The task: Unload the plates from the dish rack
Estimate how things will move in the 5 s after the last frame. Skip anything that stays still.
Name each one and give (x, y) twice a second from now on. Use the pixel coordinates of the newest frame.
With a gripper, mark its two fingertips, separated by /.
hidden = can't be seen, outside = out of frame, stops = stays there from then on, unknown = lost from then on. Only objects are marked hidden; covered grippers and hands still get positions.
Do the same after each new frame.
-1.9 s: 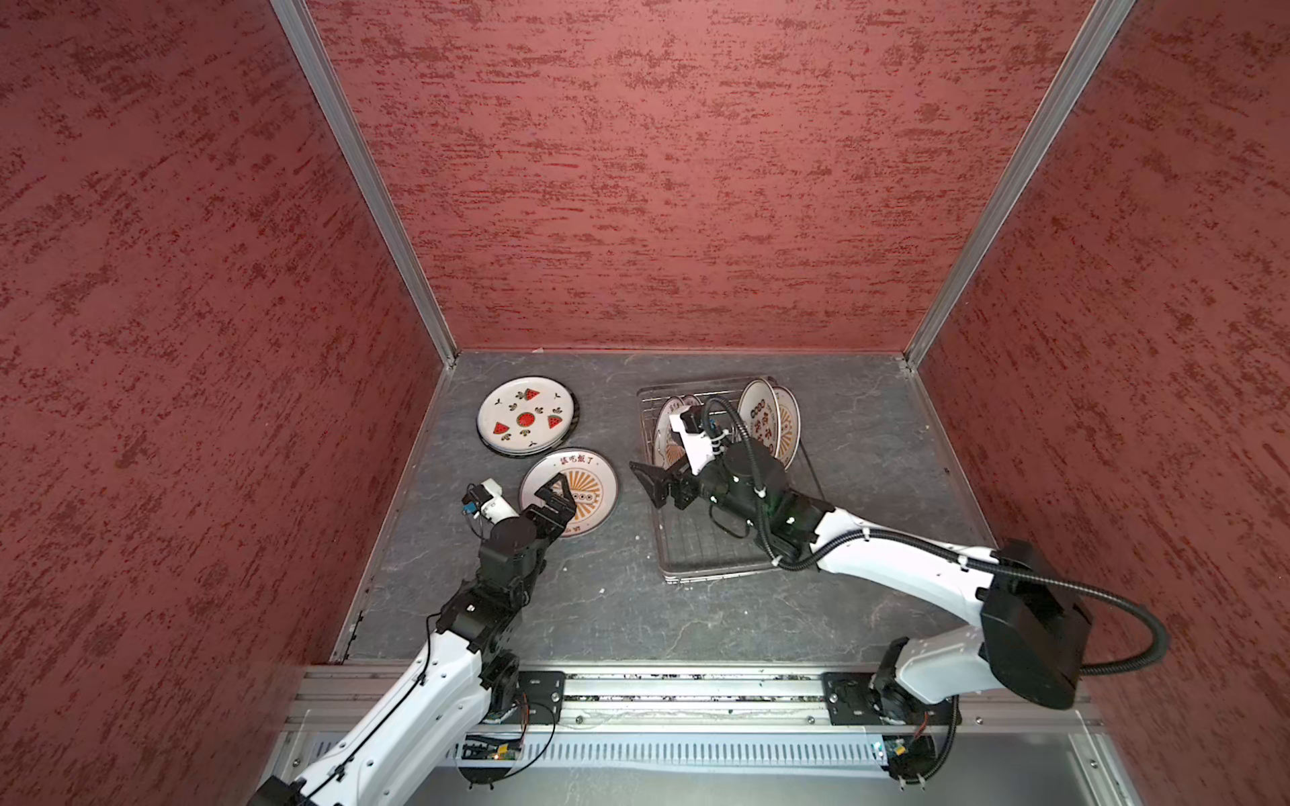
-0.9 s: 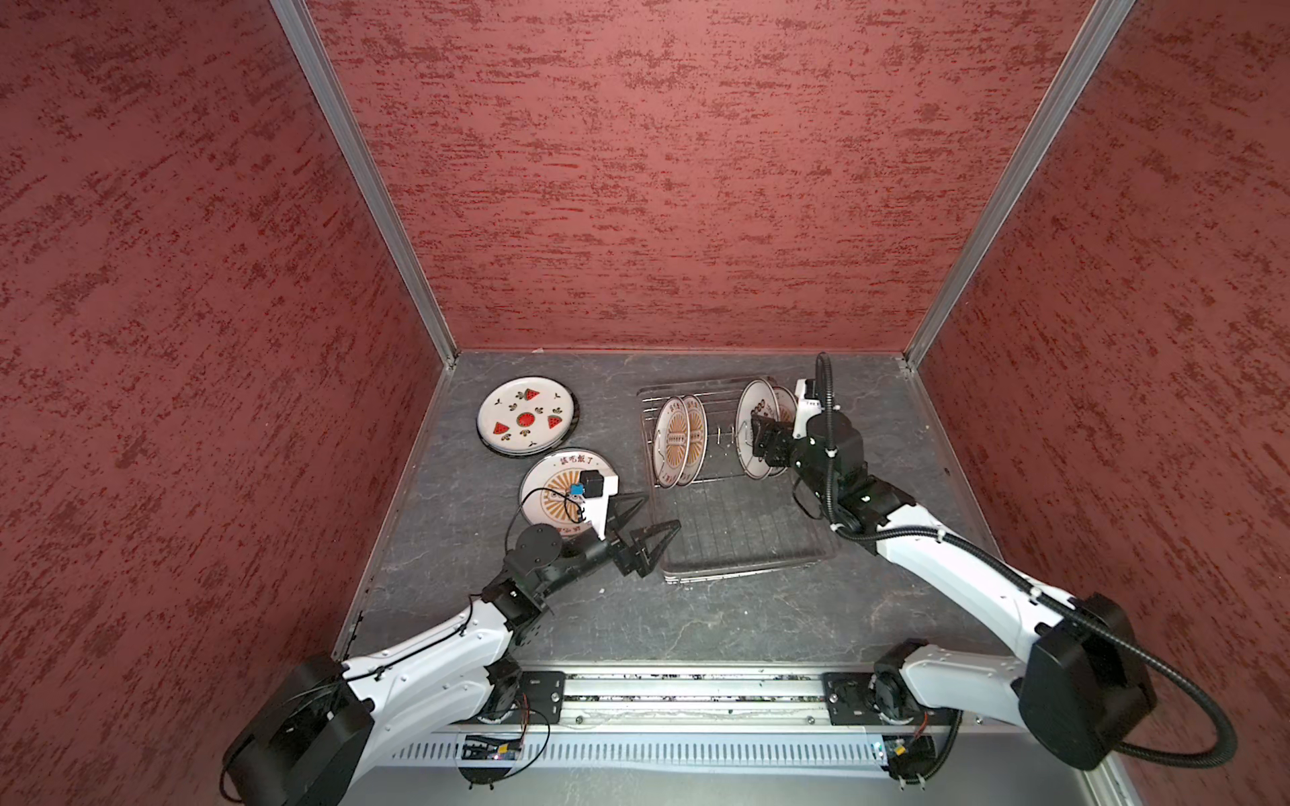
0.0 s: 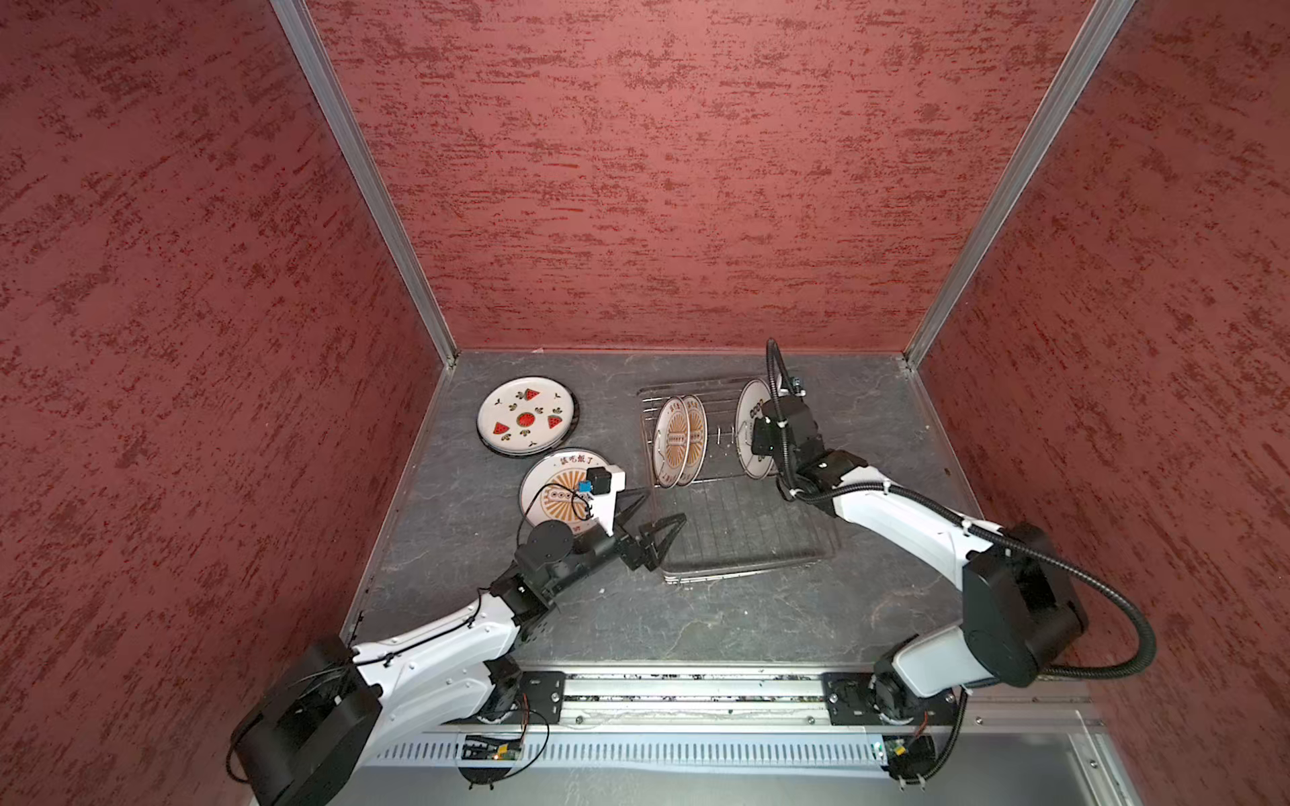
white plate with red characters: (754, 429) (754, 431) (754, 427) (763, 404) (760, 415) (720, 445) (696, 472) (693, 476) (691, 475) (684, 469) (667, 460)
robot's left gripper: (653, 491)/(684, 518) (648, 488)/(681, 512) (643, 484)/(678, 505) (641, 483)/(677, 502) (634, 479)/(667, 497) (629, 486)/(653, 507) (637, 492)/(656, 503) (645, 494)/(649, 496) (652, 493)/(653, 494) (644, 488)/(645, 488) (628, 481)/(629, 481)
robot's right gripper: (768, 417)/(776, 418) (776, 419)/(779, 419) (777, 414)/(781, 414) (792, 397)/(795, 397) (799, 414)/(802, 414) (764, 442)/(766, 441) (738, 461)/(739, 460) (736, 463)/(737, 462) (735, 464)/(736, 463) (727, 470)/(744, 455) (723, 473)/(749, 451)

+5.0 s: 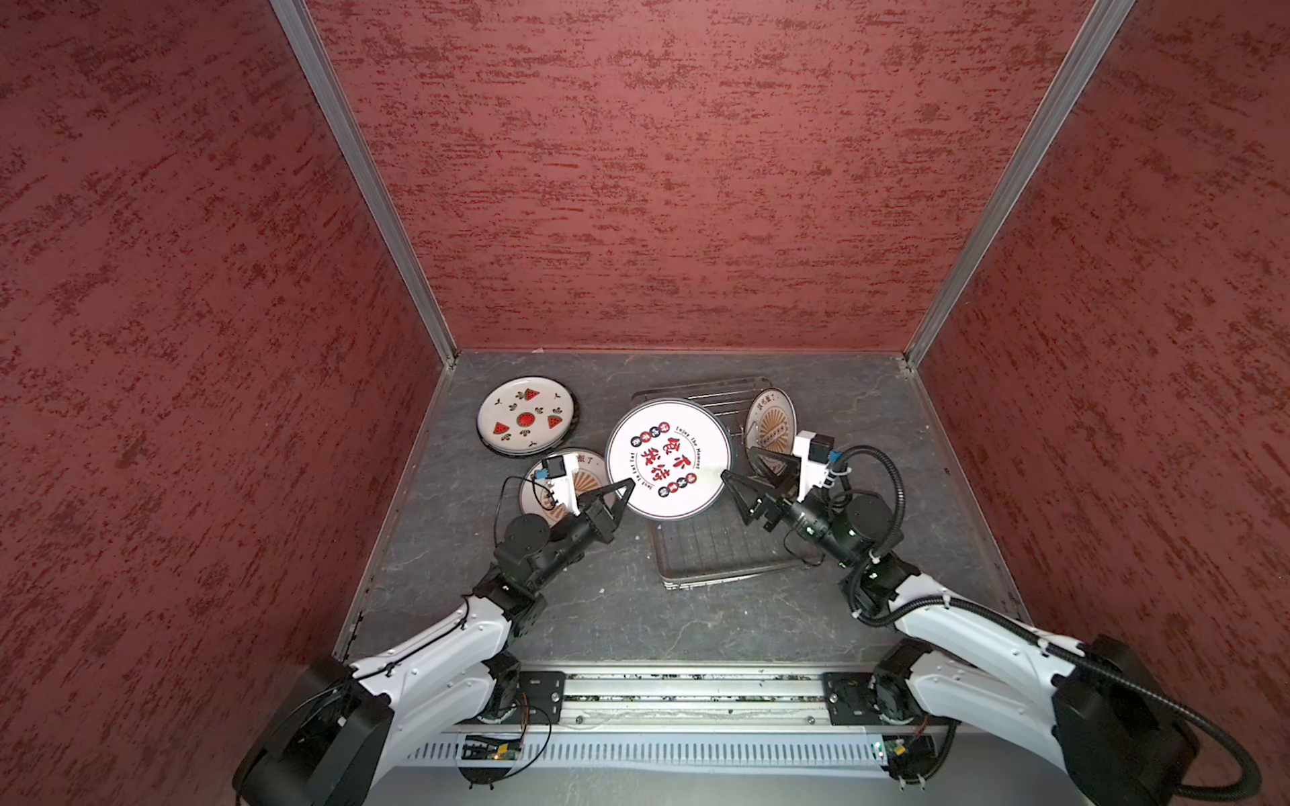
white plate with red characters: (669, 459) (628, 467) (586, 475) (567, 486) stops
robot's left gripper: (631, 482)/(632, 482) (584, 491)/(584, 490) (545, 507)/(545, 506) (554, 527)/(555, 525) (552, 529)/(552, 527) (552, 536)/(553, 534) (551, 530)/(553, 524) (542, 534)/(547, 515) (531, 542)/(538, 515) (521, 538)/(547, 496) (574, 498)/(612, 489)
robot's right gripper: (723, 473)/(749, 451) (693, 476)/(718, 451) (627, 475)/(656, 446) (609, 484)/(640, 457) (605, 483)/(637, 455) (603, 486)/(635, 459) (604, 487)/(636, 460) (605, 486)/(637, 459) (604, 486)/(637, 458) (636, 467)/(673, 438) (697, 437)/(741, 424)

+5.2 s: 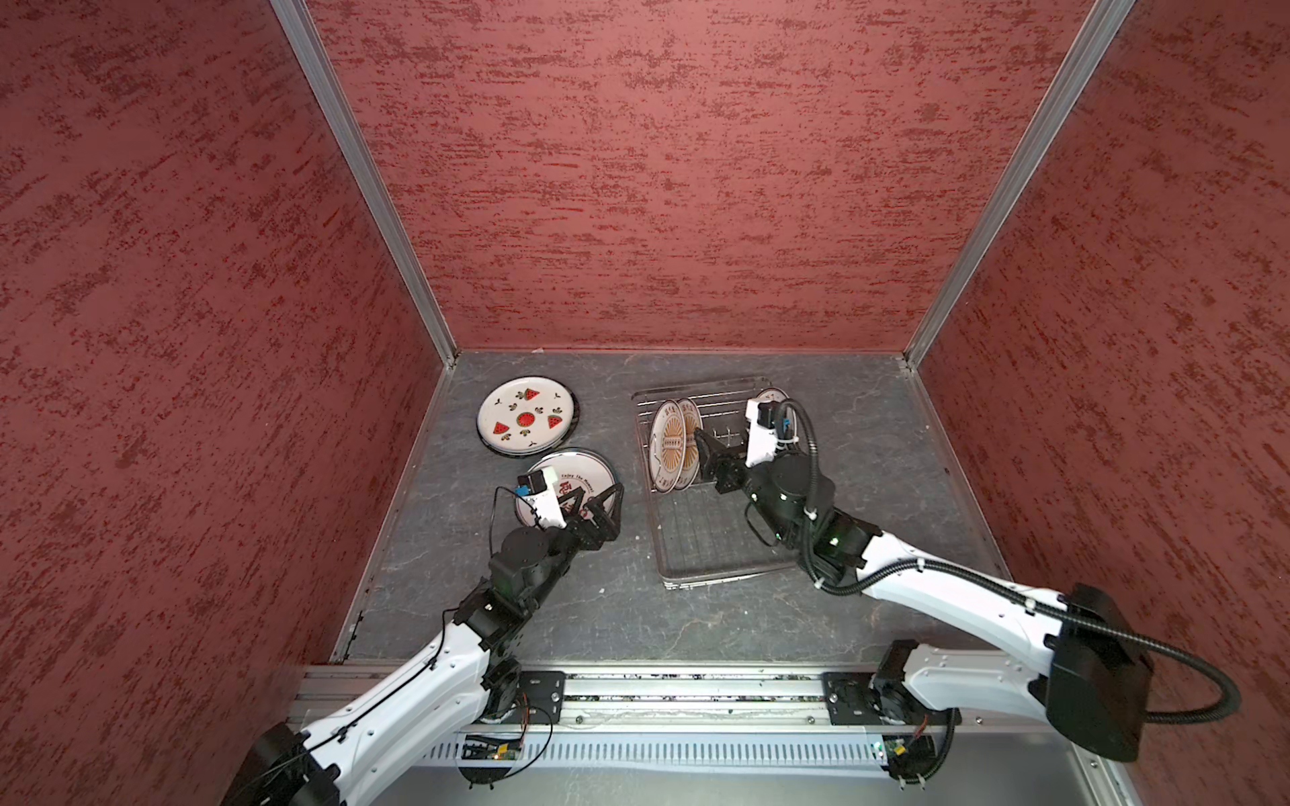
orange sunburst plate: (667, 445) (667, 445) (667, 445) (666, 447) (665, 447) (666, 447) (667, 446) (673, 438) (690, 434) (695, 451) (681, 476)
robot's left gripper: (584, 490)/(622, 487) (601, 490)/(637, 494) (609, 489)/(643, 497) (605, 488)/(640, 495) (599, 488)/(635, 493) (599, 488)/(635, 494) (597, 488)/(633, 493) (593, 488)/(630, 491) (596, 490)/(633, 492) (608, 488)/(640, 498) (626, 494)/(648, 517)
robot's right gripper: (695, 432)/(736, 424) (673, 429)/(695, 424) (673, 432)/(687, 429) (678, 428)/(687, 427) (684, 424)/(690, 423) (685, 417)/(690, 416) (685, 419)/(688, 419) (688, 410)/(691, 409) (715, 409)/(718, 409) (722, 429)/(725, 429) (715, 449)/(717, 447)

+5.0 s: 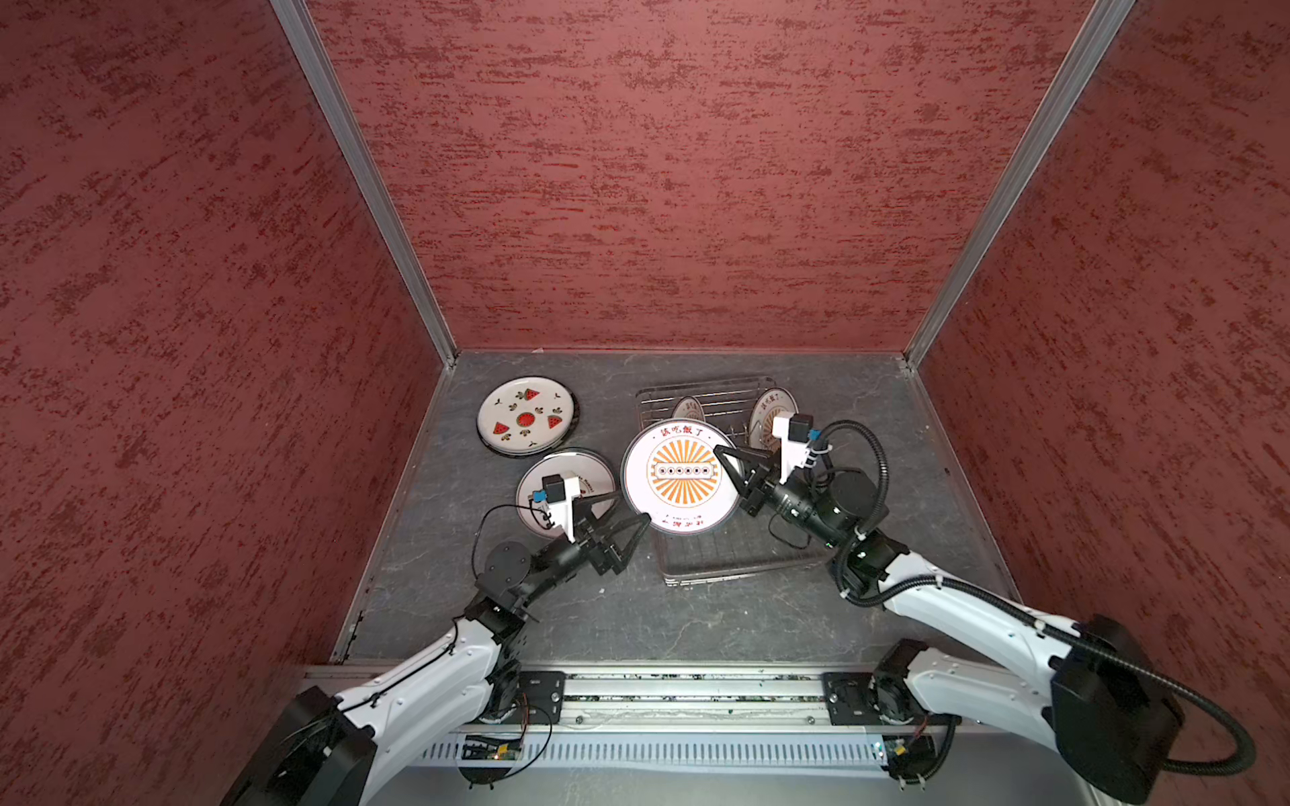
orange sunburst plate: (681, 476) (677, 492) (679, 490) (671, 485) (626, 466) (585, 464) (578, 475) (575, 480) (572, 484) stops
robot's left gripper: (626, 494)/(648, 517) (642, 507)/(646, 513) (648, 504)/(649, 505) (640, 503)/(641, 504) (588, 489)/(589, 489) (569, 494)/(570, 493) (562, 509)/(563, 508) (558, 508)/(559, 506) (560, 509)/(561, 507) (555, 518)/(561, 505) (540, 526)/(554, 497)
robot's right gripper: (715, 449)/(717, 447) (713, 462)/(714, 460) (712, 463)/(715, 459) (691, 479)/(709, 448) (687, 478)/(706, 448) (652, 473)/(677, 445) (623, 480)/(656, 454) (612, 480)/(646, 455) stops

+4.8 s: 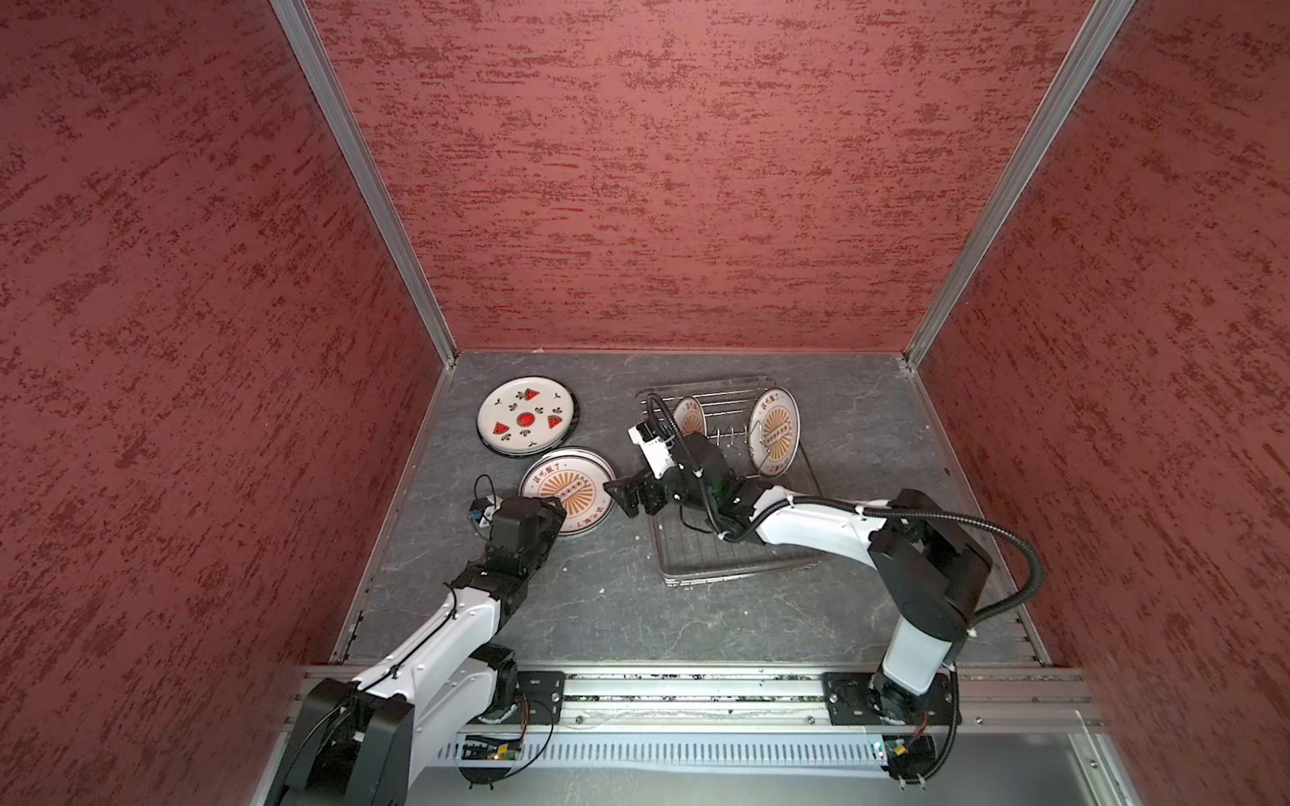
robot's left gripper: (545, 525)/(557, 500) (540, 525)/(556, 497) (529, 522)/(548, 486) (555, 506)/(583, 490) (607, 499)/(635, 510) (618, 497)/(647, 516) stops
robot's right gripper: (605, 485)/(640, 460) (605, 485)/(640, 459) (619, 482)/(654, 455) (683, 461)/(723, 443) (717, 423)/(765, 426) (700, 422)/(745, 423) (702, 425)/(725, 425) (698, 426)/(708, 426) (706, 425)/(710, 425) (716, 427)/(719, 426) (727, 404)/(730, 404)

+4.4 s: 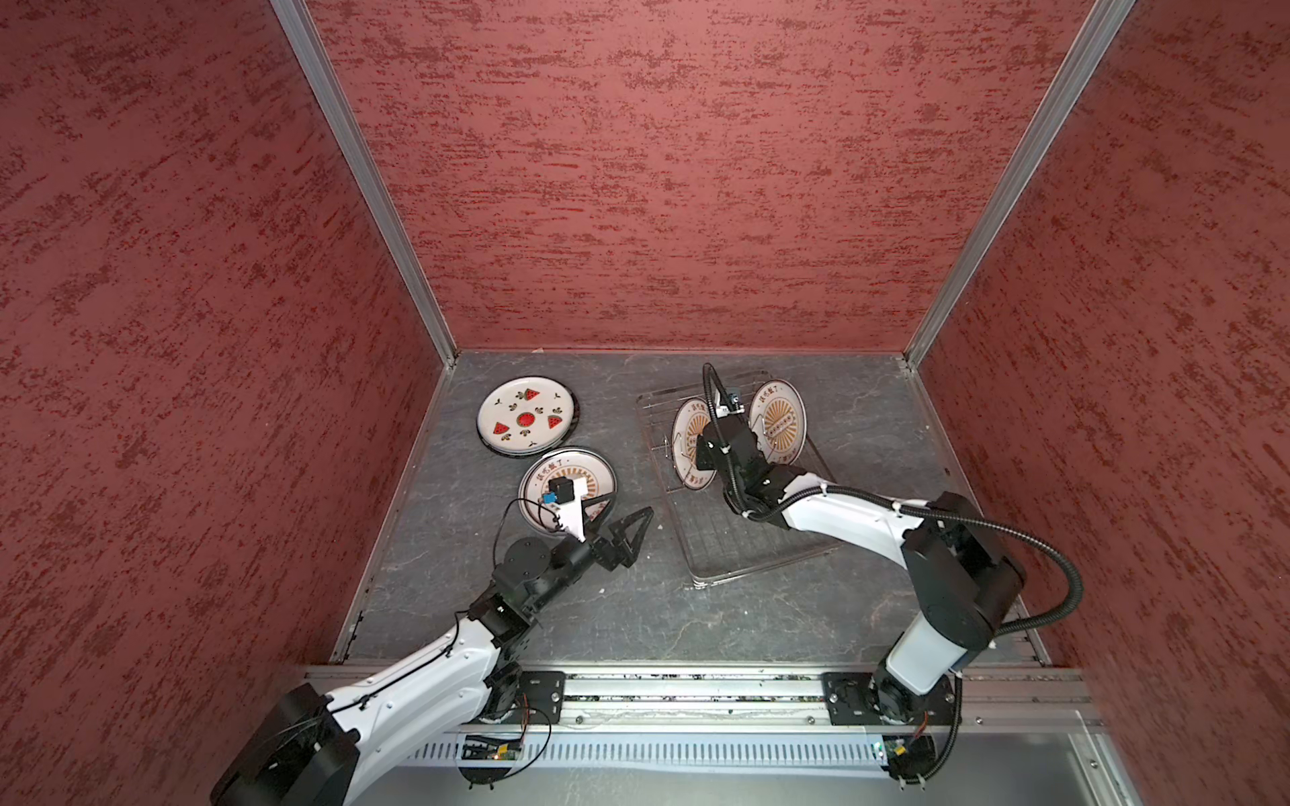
orange sunburst plate: (693, 443) (709, 446) (724, 449) (740, 451) (714, 465) (695, 477) (694, 473) (677, 468) (650, 462) (619, 458) (578, 463)
robot's left gripper: (618, 495)/(651, 511) (616, 493)/(650, 509) (610, 491)/(645, 505) (622, 491)/(652, 506) (634, 489)/(662, 505) (657, 487)/(672, 495) (663, 487)/(666, 488) (660, 487)/(662, 488) (643, 481)/(645, 481) (598, 483)/(599, 483) (558, 494)/(559, 492)
robot's right gripper: (714, 426)/(717, 426) (721, 409)/(724, 409) (765, 422)/(769, 422) (774, 448)/(776, 447) (747, 453)/(748, 453) (729, 461)/(730, 460) (729, 459)/(730, 458) (713, 461)/(721, 454) (706, 463)/(725, 450) (690, 456)/(717, 440) (642, 469)/(676, 449)

